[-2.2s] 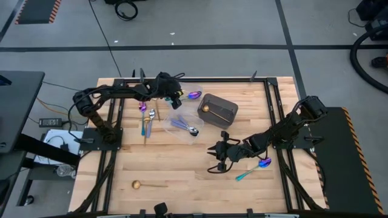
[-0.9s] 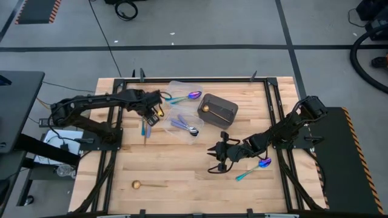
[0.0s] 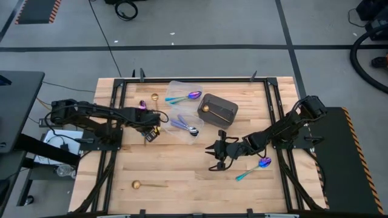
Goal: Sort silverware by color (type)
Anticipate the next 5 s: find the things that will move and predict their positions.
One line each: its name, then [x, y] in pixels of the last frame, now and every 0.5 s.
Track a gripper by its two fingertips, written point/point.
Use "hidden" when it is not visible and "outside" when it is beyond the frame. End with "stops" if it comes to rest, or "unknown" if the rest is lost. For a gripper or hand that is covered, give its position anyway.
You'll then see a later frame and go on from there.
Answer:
gold spoon: [146, 130] [146, 130] [146, 130] [145, 130] [145, 130] [144, 130] [140, 132] [142, 121] [151, 116] [164, 111] [182, 110]
robot's left gripper: [146, 126]/[148, 129] [146, 125]/[148, 127] [146, 122]/[148, 124] [144, 126]/[147, 129] [140, 128]/[145, 131] [142, 128]/[144, 130] [142, 129]/[143, 129] [145, 122]/[145, 122] [152, 115]/[153, 116] [170, 110]/[171, 111] [184, 107]/[185, 108]
robot's right gripper: [206, 152]/[206, 149] [205, 151]/[205, 149] [204, 151]/[205, 148] [204, 152]/[204, 149] [204, 152]/[204, 149] [204, 153]/[204, 150] [203, 153]/[204, 150] [204, 153]/[204, 150] [204, 153]/[204, 150] [208, 147]/[208, 145] [215, 133]/[216, 130]

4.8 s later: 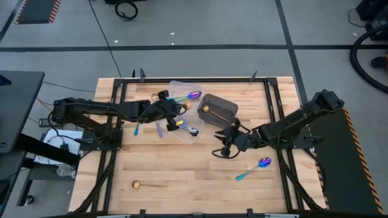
gold spoon: [176, 110] [191, 110] [200, 112] [199, 114] [197, 112] [198, 111] [200, 109] [202, 107] [206, 104] [212, 101] [217, 102]
robot's left gripper: [180, 107]/[181, 107] [195, 107]/[195, 107] [202, 111]/[202, 112] [202, 113]/[202, 114] [200, 111]/[200, 112] [202, 110]/[202, 111] [202, 103]/[202, 111] [198, 104]/[198, 113] [194, 105]/[194, 113] [189, 98]/[190, 106] [182, 91]/[184, 98]
robot's right gripper: [214, 136]/[215, 133] [212, 129]/[213, 126] [208, 124]/[210, 119] [203, 119]/[205, 112] [200, 114]/[201, 106] [199, 111]/[200, 110] [200, 111]/[200, 111] [203, 106]/[204, 105] [207, 99]/[208, 98] [213, 101]/[213, 100] [219, 107]/[219, 106]

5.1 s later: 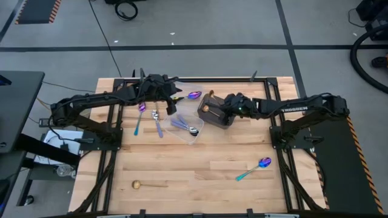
gold spoon: [218, 102] [218, 110] stops
robot's right gripper: [219, 107]/[219, 107] [218, 113]/[219, 113] [218, 115]/[219, 114] [216, 113]/[218, 111] [214, 122]/[215, 120] [224, 142]/[225, 139] [236, 155]/[236, 151] [245, 164]/[245, 162] [250, 167]/[249, 164] [251, 169]/[251, 166] [255, 173]/[253, 166]

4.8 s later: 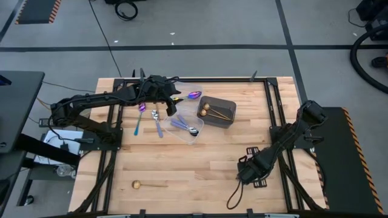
iridescent spoon: [256, 168] [256, 168] [254, 167] [252, 165] [250, 163] [244, 158] [237, 152] [227, 148] [219, 147] [212, 147] [211, 146]
robot's left gripper: [181, 93]/[183, 99] [180, 93]/[183, 100] [180, 93]/[182, 100] [180, 94]/[182, 100] [183, 100]/[184, 107] [186, 115]/[186, 123] [189, 126]/[188, 134] [194, 130]/[193, 137] [196, 134]/[194, 140] stops
robot's right gripper: [255, 172]/[254, 168] [254, 174]/[252, 168] [253, 171]/[252, 169] [251, 168]/[251, 168] [248, 164]/[248, 164] [245, 158]/[245, 158] [234, 153]/[234, 153] [227, 148]/[227, 148] [213, 150]/[213, 150] [209, 147]/[209, 147] [207, 147]/[207, 146]

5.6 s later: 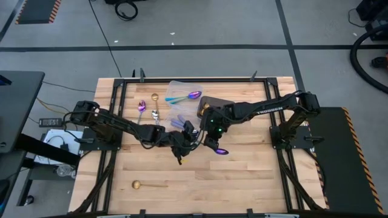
iridescent spoon: [210, 145] [204, 131] [195, 114] [183, 101] [182, 97] stops
robot's left gripper: [197, 139]/[197, 139] [194, 133]/[193, 133] [186, 114]/[186, 114] [174, 96]/[174, 97] [175, 92]/[175, 92] [175, 89]/[175, 89] [174, 89]/[174, 90] [176, 91]/[175, 93] [176, 92]/[174, 97] [175, 96]/[173, 102] [173, 96]/[172, 102]
robot's right gripper: [204, 145]/[205, 144] [208, 137]/[209, 133] [216, 127]/[217, 122] [216, 134]/[218, 129] [210, 145]/[212, 140] [211, 146]/[212, 142] [213, 147]/[214, 143] stops

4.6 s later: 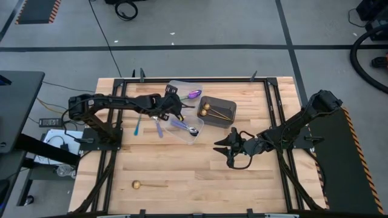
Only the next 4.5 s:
robot's left gripper: [175, 96]/[173, 101] [173, 95]/[172, 101] [171, 92]/[171, 98] [169, 92]/[169, 98] [162, 96]/[164, 101] [157, 103]/[160, 108] [152, 110]/[155, 115] [141, 113]/[146, 116] [138, 113]/[142, 115] [137, 116]/[142, 118]
robot's right gripper: [213, 148]/[214, 144] [213, 149]/[214, 144] [213, 149]/[214, 144] [214, 149]/[214, 145] [214, 151]/[215, 146] [212, 142]/[214, 138] stops

